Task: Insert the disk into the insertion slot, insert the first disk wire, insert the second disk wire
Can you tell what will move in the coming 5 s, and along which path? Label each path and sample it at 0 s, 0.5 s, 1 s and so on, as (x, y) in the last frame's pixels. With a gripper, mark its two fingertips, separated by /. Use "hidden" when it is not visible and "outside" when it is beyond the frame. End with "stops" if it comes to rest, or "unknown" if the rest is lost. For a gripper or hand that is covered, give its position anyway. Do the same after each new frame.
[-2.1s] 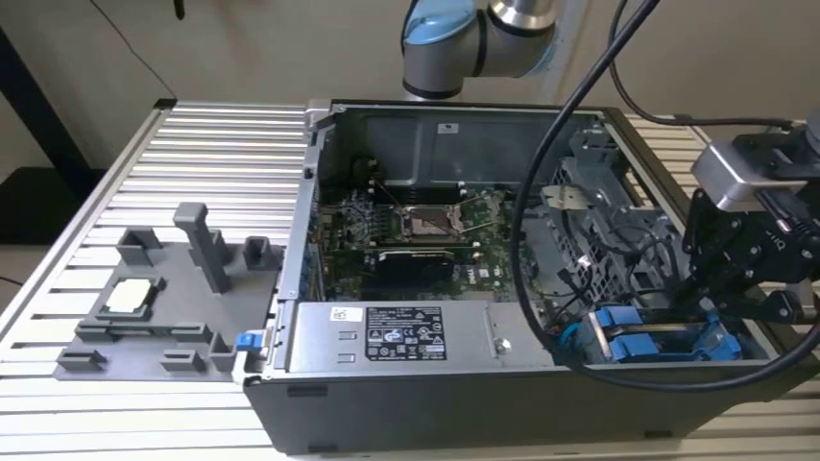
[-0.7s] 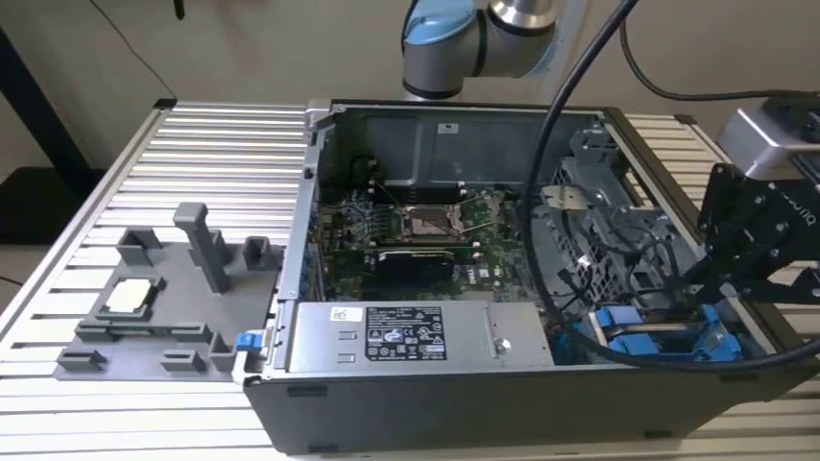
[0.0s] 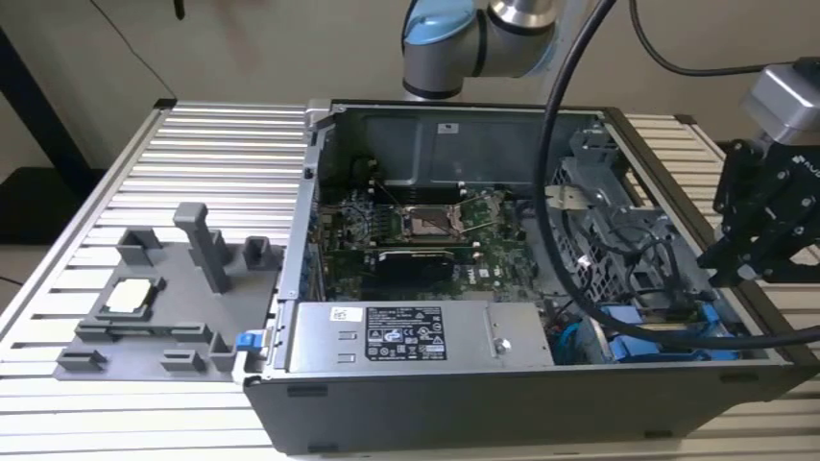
gripper: (710, 263)/(721, 279) (709, 260)/(720, 277) (698, 247)/(709, 262) (693, 240)/(703, 255) (681, 240)/(691, 255) (668, 240)/(677, 255) (660, 240)/(669, 255) (652, 240)/(661, 255) (646, 240)/(655, 255) (639, 240)/(648, 256) (631, 241)/(640, 256)

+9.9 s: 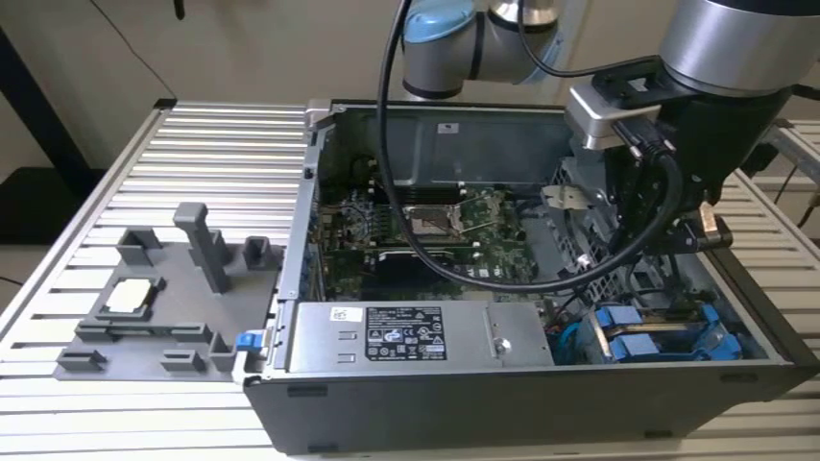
black disk cable: (614, 245) (614, 245) (614, 246) (616, 249) (620, 254) (623, 257) (626, 259) (628, 260) stops
gripper: (620, 249)/(627, 259) (622, 251)/(625, 256) (622, 251)/(626, 257) (628, 258)/(631, 263) (635, 268)/(639, 273) (642, 277)/(646, 282) (645, 279)/(649, 285) (648, 280)/(652, 285) (651, 281)/(655, 287) stops

